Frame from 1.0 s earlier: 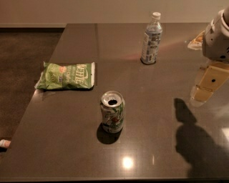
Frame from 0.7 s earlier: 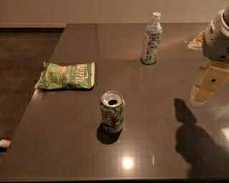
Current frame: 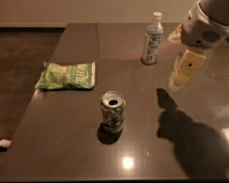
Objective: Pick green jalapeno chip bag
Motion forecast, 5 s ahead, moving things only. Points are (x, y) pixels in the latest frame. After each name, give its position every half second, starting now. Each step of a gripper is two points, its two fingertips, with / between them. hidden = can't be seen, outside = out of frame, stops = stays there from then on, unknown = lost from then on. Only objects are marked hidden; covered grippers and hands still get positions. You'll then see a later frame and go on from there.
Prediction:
green jalapeno chip bag: (67, 76) (67, 76) (67, 76) (67, 76) (67, 76) (67, 76) (67, 76) (66, 76) (65, 76) (68, 65) (70, 50)
robot gripper: (174, 88)/(170, 39) (145, 77)/(141, 34) (120, 75)/(117, 36) (102, 75)/(99, 41) (90, 77)/(87, 45) (87, 82)/(84, 52) (84, 87)/(81, 58) (81, 86)/(79, 64) (81, 82)/(80, 69) (81, 65)/(81, 60) (83, 51)/(82, 46)

